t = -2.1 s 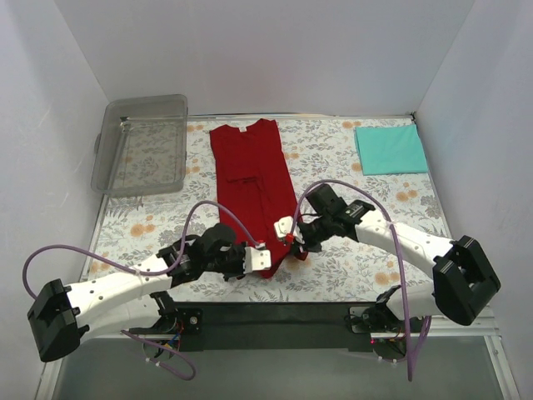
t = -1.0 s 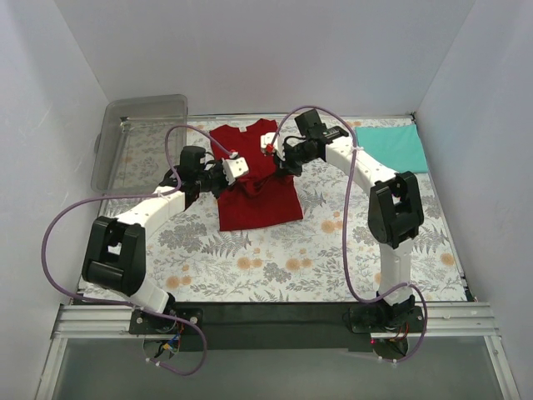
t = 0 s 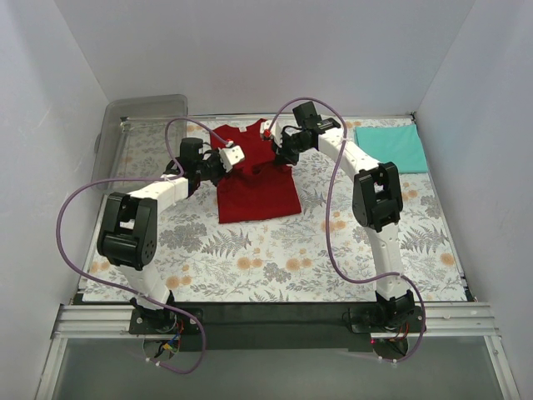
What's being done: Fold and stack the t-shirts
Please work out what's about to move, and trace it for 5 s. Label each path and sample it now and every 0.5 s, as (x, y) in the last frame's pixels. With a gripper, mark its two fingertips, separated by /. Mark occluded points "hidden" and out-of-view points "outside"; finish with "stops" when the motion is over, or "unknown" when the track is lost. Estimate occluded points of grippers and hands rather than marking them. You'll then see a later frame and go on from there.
red t-shirt: (255, 173) (255, 173) (255, 173) (255, 173) (255, 173) (255, 173) (255, 173) (255, 173) (258, 175) (266, 181) (275, 187)
robot's left gripper: (233, 170)/(233, 170) (233, 169)/(233, 169) (219, 145)/(232, 156) (217, 171)/(231, 174) (220, 170)/(224, 170) (217, 175)/(217, 175) (211, 171)/(222, 171) (202, 177)/(219, 175) (201, 210)/(216, 204) (209, 216)/(223, 211) (245, 230)/(258, 238)
robot's right gripper: (274, 163)/(274, 163) (274, 162)/(274, 161) (274, 147)/(281, 139) (285, 170)/(292, 163) (287, 171)/(294, 164) (290, 169)/(297, 162) (292, 173)/(298, 165) (296, 200)/(304, 196) (291, 208)/(298, 206) (302, 211)/(302, 211) (329, 228)/(332, 227)

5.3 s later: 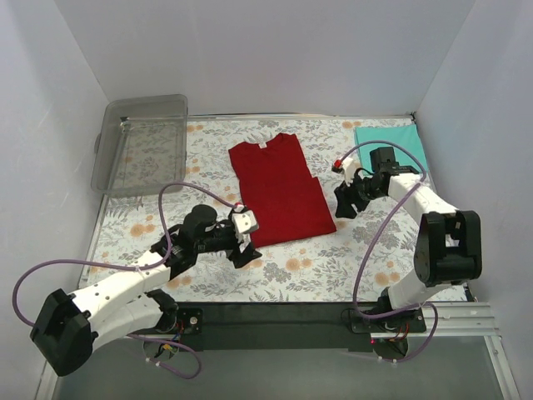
red t-shirt: (280, 191) (280, 191) (280, 191) (280, 191) (279, 192) (277, 194) (276, 196) (278, 201) stops
robot's left gripper: (254, 233)/(261, 253) (262, 243)/(264, 262) (263, 236)/(265, 254) (263, 241)/(264, 248) (260, 247)/(260, 249) (259, 249)/(259, 250) (258, 248)/(258, 248) (256, 254)/(256, 254) (258, 260)/(258, 260) (258, 256)/(258, 256) (257, 254)/(257, 254)
robot's right gripper: (336, 214)/(342, 205) (332, 237)/(328, 215) (331, 237)/(327, 218) (334, 238)/(328, 221) (329, 240)/(323, 226) (323, 231)/(323, 231) (325, 235)/(325, 235) (327, 242)/(327, 242) (325, 254)/(320, 239) (321, 260)/(317, 246) (315, 247)/(314, 245)

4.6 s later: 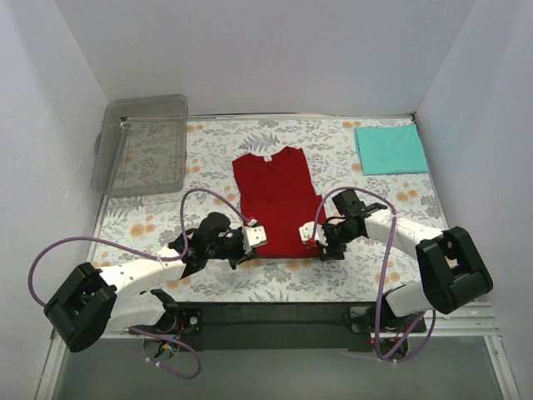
red t-shirt: (279, 205) (279, 204) (278, 199) (276, 188) (278, 182) (278, 180) (276, 179) (275, 176) (275, 173) (277, 177) (278, 193)
robot's left gripper: (258, 256)/(258, 256) (257, 254)/(257, 254) (256, 248)/(256, 248) (253, 221)/(253, 221) (251, 193)/(251, 193) (247, 175)/(247, 175) (244, 163)/(244, 163) (242, 157)/(242, 157) (238, 154)/(238, 154) (242, 164)/(242, 164) (273, 237)/(273, 237)
robot's right gripper: (320, 258)/(316, 244) (314, 246)/(314, 246) (315, 238)/(315, 238) (309, 202)/(309, 202) (306, 175)/(306, 175) (301, 160)/(301, 160) (297, 152)/(297, 152) (293, 142)/(293, 142) (293, 142)/(293, 142) (300, 162)/(300, 162) (319, 225)/(319, 225)

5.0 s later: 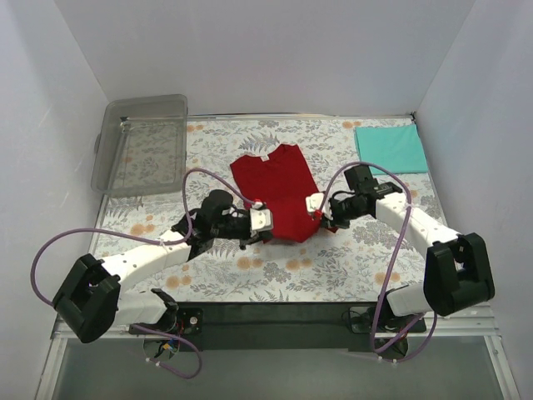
red t-shirt: (278, 193) (280, 204) (282, 211) (284, 211) (284, 211) (284, 212) (285, 213) (284, 207) (284, 200) (282, 193) (280, 188)
robot's left gripper: (273, 237)/(273, 237) (275, 264)/(275, 264) (270, 251)/(275, 268) (271, 265)/(274, 282) (268, 267)/(271, 283) (270, 271)/(272, 276) (266, 273)/(266, 273) (265, 269)/(265, 269) (257, 229)/(257, 229) (251, 200)/(251, 200) (243, 174)/(243, 174)
robot's right gripper: (319, 225)/(319, 225) (325, 248)/(325, 248) (331, 249)/(327, 231) (345, 259)/(341, 248) (342, 260)/(338, 248) (339, 256)/(337, 249) (337, 252)/(337, 252) (334, 250)/(334, 250) (324, 214)/(324, 214) (313, 193)/(313, 193) (304, 174)/(304, 174)

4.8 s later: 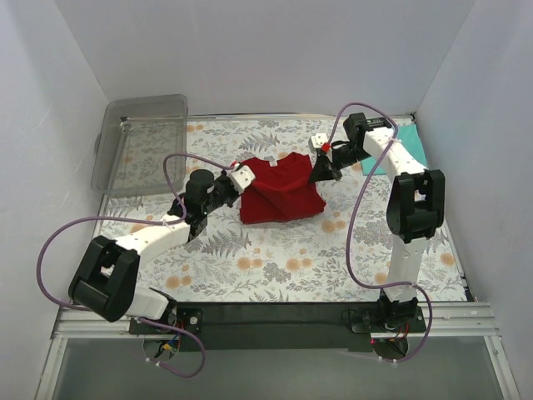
red t-shirt: (281, 190) (280, 187) (279, 182) (279, 181) (278, 180) (278, 178) (278, 177) (279, 175) stops
robot's left gripper: (245, 182)/(245, 182) (245, 168)/(245, 168) (246, 154)/(246, 154) (244, 153)/(244, 153) (242, 156)/(242, 156) (241, 158)/(241, 158) (240, 155)/(240, 155) (239, 157)/(239, 157) (231, 149)/(240, 155) (242, 125)/(256, 131) (264, 165)/(274, 166)
robot's right gripper: (307, 181)/(307, 181) (302, 170)/(302, 170) (304, 157)/(304, 157) (304, 157)/(304, 157) (302, 160)/(302, 160) (301, 156)/(301, 156) (303, 152)/(303, 152) (304, 148)/(304, 148) (304, 140)/(313, 135) (294, 137)/(294, 136) (290, 151)/(291, 151)

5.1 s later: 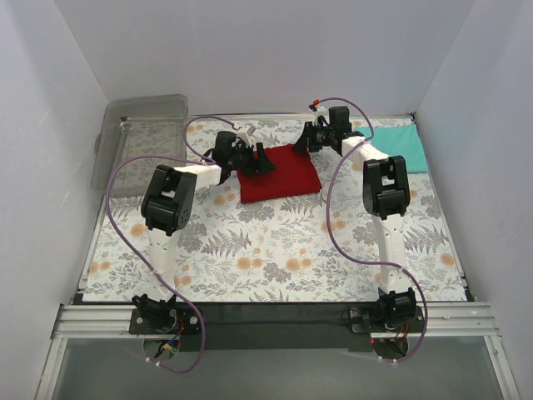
red t-shirt: (278, 173) (277, 172) (276, 172) (276, 172) (276, 172) (276, 172) (276, 172) (274, 172) (272, 173) (280, 173) (292, 173)
robot's left gripper: (265, 168)/(274, 168) (262, 167)/(272, 167) (259, 153)/(268, 151) (246, 153)/(255, 149) (235, 143)/(245, 139) (232, 132)/(242, 132) (218, 164)/(230, 167) (209, 196)/(222, 199) (209, 201)/(222, 204) stops
robot's right gripper: (293, 147)/(293, 147) (311, 139)/(311, 139) (296, 157)/(297, 157) (294, 178)/(295, 178) (296, 180)/(297, 180) (306, 161)/(317, 155) (307, 174)/(320, 171) (291, 177)/(302, 175) (297, 178)/(297, 178) (309, 167)/(309, 167) (319, 156)/(319, 156)

